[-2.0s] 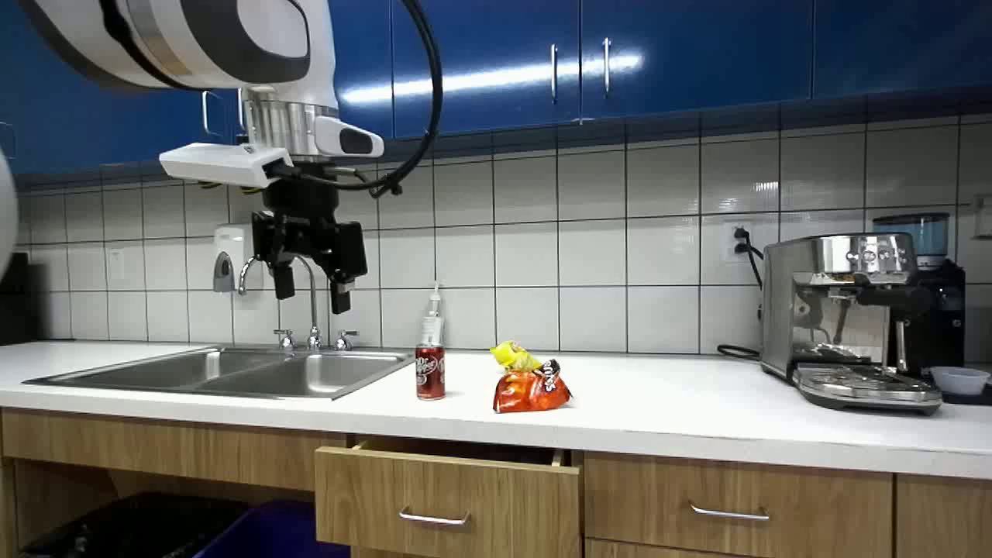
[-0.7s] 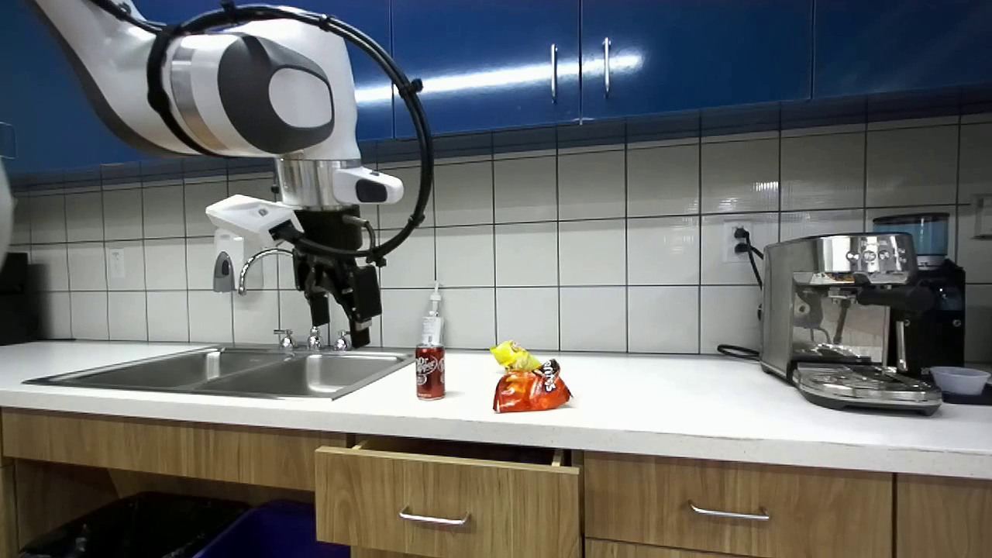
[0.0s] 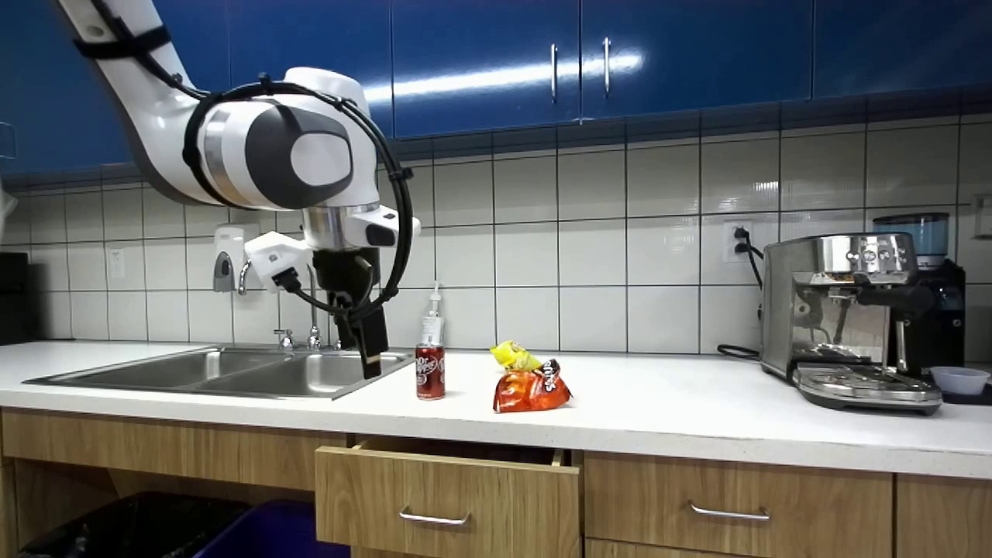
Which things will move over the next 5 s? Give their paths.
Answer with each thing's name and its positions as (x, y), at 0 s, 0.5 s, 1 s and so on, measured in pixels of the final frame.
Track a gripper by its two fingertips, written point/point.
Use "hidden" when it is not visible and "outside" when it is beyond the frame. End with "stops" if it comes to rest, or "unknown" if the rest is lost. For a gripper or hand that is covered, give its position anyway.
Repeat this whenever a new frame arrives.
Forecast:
gripper: (374, 375)/(348, 349) (379, 385)/(362, 358) (385, 394)/(371, 367) (386, 394)/(372, 367) (385, 402)/(373, 374) (388, 417)/(385, 387) (385, 433)/(388, 402) (371, 442)/(380, 411) (370, 443)/(380, 411) (370, 446)/(380, 414) (367, 457)/(378, 423)

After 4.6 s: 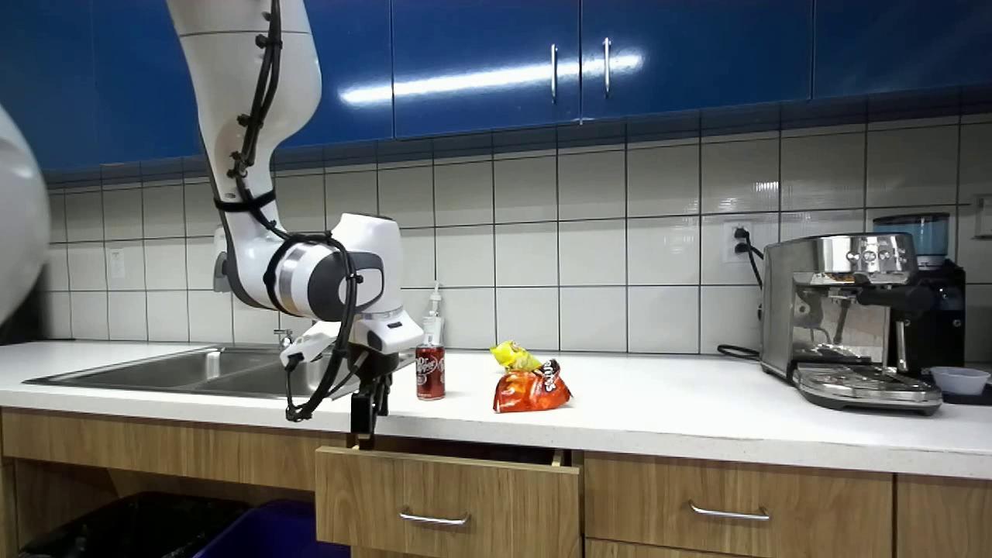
gripper: (369, 448)/(380, 416) (367, 458)/(378, 425) (374, 464)/(385, 430) (384, 484)/(394, 447) (381, 490)/(390, 452) (381, 495)/(390, 456) (381, 497)/(390, 458) (377, 498)/(386, 459) (375, 499)/(384, 460) stops

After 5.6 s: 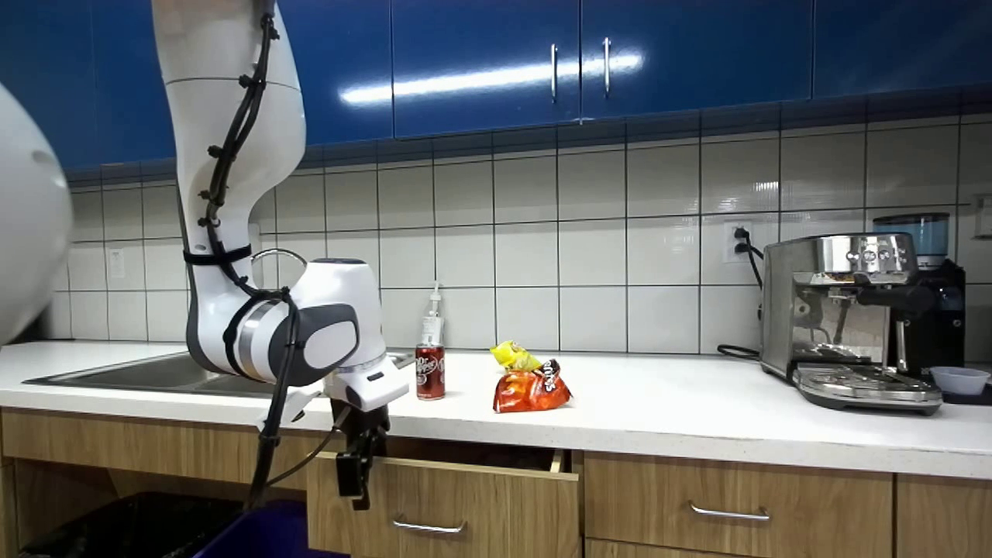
wooden drawer with metal handle: (445, 502) (443, 504) (439, 506) (435, 509) (431, 511) (429, 514) stops
gripper: (364, 506)/(377, 465) (354, 510)/(372, 468) (342, 519)/(362, 475) (331, 529)/(353, 483) (319, 538)/(344, 490) (308, 544)/(335, 494) (303, 545)/(331, 496) (295, 546)/(324, 496) (282, 549)/(314, 498) (277, 551)/(313, 500) (288, 550)/(324, 499)

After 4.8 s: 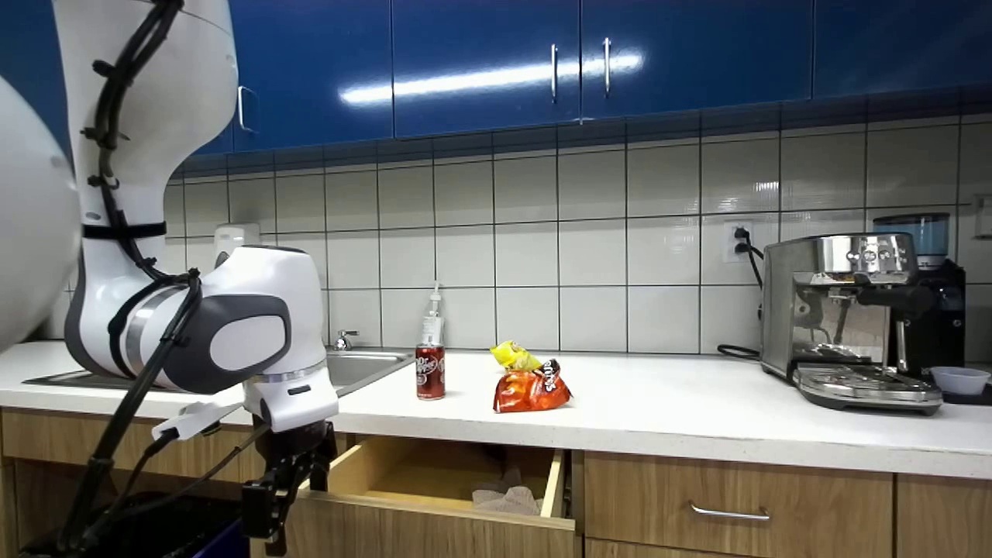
gripper: (280, 550)/(316, 499) (304, 548)/(338, 497) (322, 536)/(353, 487) (338, 520)/(362, 472) (329, 506)/(342, 463) (339, 493)/(339, 456) (356, 486)/(352, 450) (355, 486)/(351, 450) (358, 481)/(352, 446) (388, 454)/(371, 425) (413, 414)/(392, 389)

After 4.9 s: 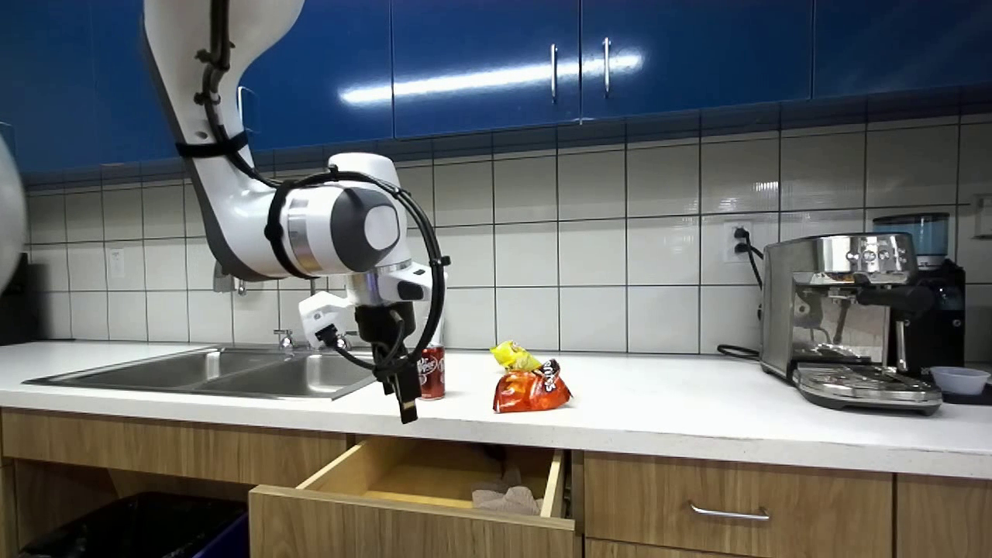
gripper: (411, 419)/(390, 394) (421, 387)/(396, 365) (420, 391)/(395, 368) (420, 391)/(395, 369) (426, 376)/(399, 356) (433, 356)/(401, 338) (438, 348)/(405, 333) (445, 348)/(411, 334) (449, 347)/(415, 334) (448, 350)/(414, 338) (447, 358)/(414, 347)

